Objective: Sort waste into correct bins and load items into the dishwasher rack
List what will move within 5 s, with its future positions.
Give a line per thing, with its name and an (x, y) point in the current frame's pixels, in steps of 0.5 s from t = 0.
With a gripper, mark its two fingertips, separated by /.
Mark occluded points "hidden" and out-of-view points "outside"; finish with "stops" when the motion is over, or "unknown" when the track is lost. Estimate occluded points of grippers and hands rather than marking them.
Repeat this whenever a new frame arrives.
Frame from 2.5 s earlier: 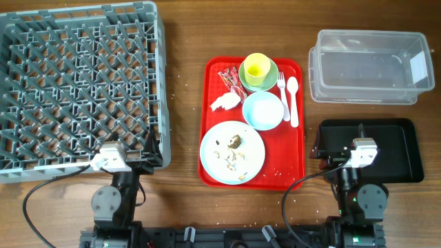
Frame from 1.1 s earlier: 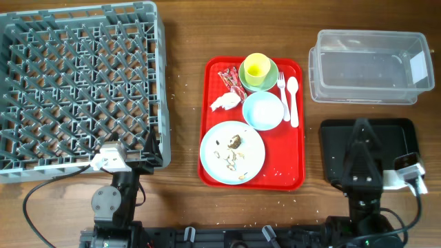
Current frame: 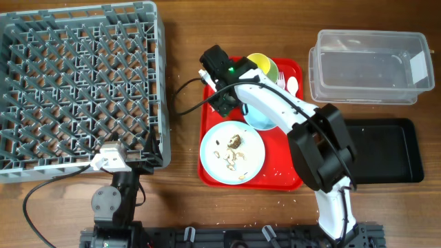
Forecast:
red candy wrapper: hidden (233, 83) (234, 84) (253, 81) (301, 72) (348, 62) (358, 68) stops
light blue bowl: (263, 110) (263, 110) (263, 110) (263, 110) (263, 110) (263, 110) (263, 110) (263, 110) (263, 110) (263, 111) (244, 106)
yellow cup: (258, 68) (257, 68) (256, 68) (258, 68) (262, 67) (266, 66) stops
light green bowl: (258, 74) (258, 74) (258, 74) (260, 73) (265, 72) (269, 71) stops
robot's left gripper: (117, 132)/(151, 130) (117, 132)/(151, 130) (117, 132)/(151, 130) (117, 132)/(151, 130) (117, 132)/(151, 130) (117, 132)/(151, 130) (117, 132)/(151, 130) (127, 119)/(161, 136) (261, 91)/(288, 110) (276, 113)/(285, 121) (284, 120)/(284, 120)
robot's right gripper: (222, 108)/(237, 94) (236, 64)/(237, 64) (332, 41)/(361, 52) (214, 89)/(230, 76) (230, 85)/(238, 80) (320, 10)/(320, 10) (360, 22)/(388, 46) (379, 22)/(409, 50) (384, 21)/(414, 50) stops

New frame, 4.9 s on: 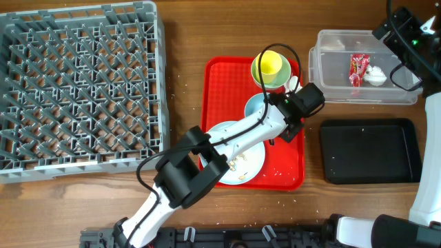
red candy wrapper: (358, 69) (358, 69) (358, 70) (358, 70) (354, 69) (349, 68) stops
light blue bowl: (264, 112) (163, 83) (63, 55) (57, 75) (55, 84) (54, 91) (54, 92) (58, 86) (61, 80) stops
grey dishwasher rack: (81, 91) (81, 90) (81, 90) (78, 93) (77, 94) (77, 94) (78, 92) (81, 88) (84, 84) stops
robot's left gripper: (281, 124)/(281, 124) (116, 27)/(116, 27) (58, 44)/(57, 44) (40, 67)/(32, 55) (5, 83)/(7, 68) (160, 59)/(176, 53) (152, 67)/(161, 63) (161, 71)/(162, 71) (166, 82)/(167, 82) (165, 51)/(197, 51) (273, 62)/(293, 73)

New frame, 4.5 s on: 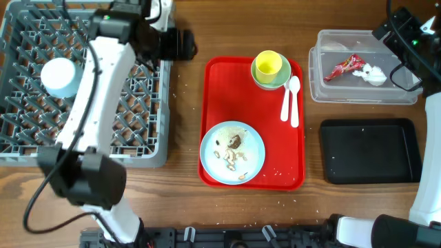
yellow cup: (268, 66) hidden hidden (135, 2) (110, 25) (106, 34) (97, 46) (95, 51) (93, 55) stops
robot's left gripper: (165, 51)/(197, 51) (273, 62)/(293, 73) (273, 71)/(279, 75) outside (93, 22)/(93, 22) (105, 23)/(105, 23) (69, 51)/(67, 34) (110, 18)/(110, 18) (90, 40)/(90, 40) (106, 32)/(106, 32) (260, 66)/(284, 82)

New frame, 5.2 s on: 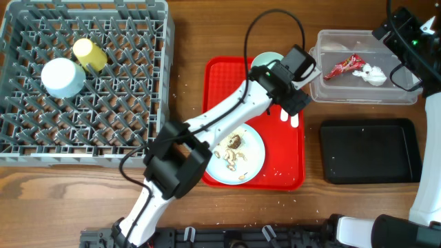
light green bowl: (271, 71) (271, 71) hidden (91, 78) (88, 82) (85, 86) (82, 92) (81, 102) (79, 109) (76, 112) (76, 112)
robot's left gripper: (283, 80)/(301, 101) (277, 81)/(288, 91) (251, 47)/(251, 47) (78, 61)/(78, 61) (61, 83)/(61, 83) (59, 72)/(59, 72) (66, 80)/(66, 79) (47, 95)/(48, 93) (62, 113)/(62, 113) (57, 107)/(71, 71) (181, 72)/(211, 67)
robot's right gripper: (384, 22)/(414, 50) (384, 22)/(414, 50) (384, 22)/(414, 50) (384, 22)/(414, 50) (384, 22)/(414, 50) (384, 22)/(414, 50) (384, 22)/(414, 50) (384, 22)/(414, 50) (384, 22)/(414, 50) (384, 22)/(414, 50) (323, 44)/(354, 64)

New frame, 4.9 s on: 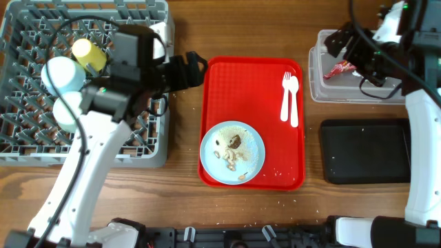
white plastic fork: (285, 96) (285, 96) hidden hidden hidden (141, 66) (144, 70) (148, 75) (149, 75) (150, 75) hidden
robot's left gripper: (175, 70)/(206, 64) (237, 66)/(272, 70) (273, 84)/(294, 90) (276, 91)/(287, 94) (240, 60)/(240, 60) (121, 43)/(121, 43) (111, 42)/(135, 43) (152, 49)/(166, 51) (151, 53)/(159, 54) (210, 42)/(236, 47) (268, 93)/(300, 91)
robot's right gripper: (326, 42)/(356, 63) (342, 33)/(374, 54) (404, 41)/(431, 72) stops

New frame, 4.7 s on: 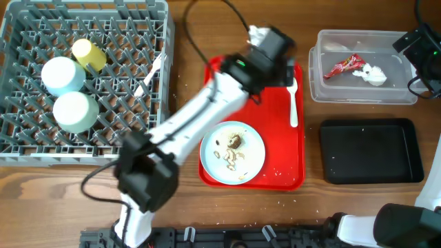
white plastic spoon: (293, 101) hidden hidden hidden (115, 52) (121, 63) stops
light blue plate with food scraps: (232, 152) (232, 152) (232, 152) (232, 152) (232, 152) (232, 152) (232, 152) (232, 152) (232, 152) (233, 153) (253, 137)
robot's left gripper: (250, 68)/(286, 68) (265, 94)/(295, 93) (279, 93)/(281, 93) (178, 30)/(178, 30) (121, 36)/(128, 37) (132, 38)/(150, 35) (229, 117)/(266, 112) (111, 109)/(138, 81) (52, 130)/(64, 93) stops
robot's right gripper: (404, 41)/(431, 72) (404, 40)/(431, 72) (404, 40)/(431, 72) (404, 40)/(431, 72) (404, 40)/(431, 72) (404, 40)/(431, 72) (404, 40)/(431, 72) (410, 32)/(432, 67) (203, 138)/(223, 129) (208, 181)/(221, 171) (225, 151)/(225, 151)

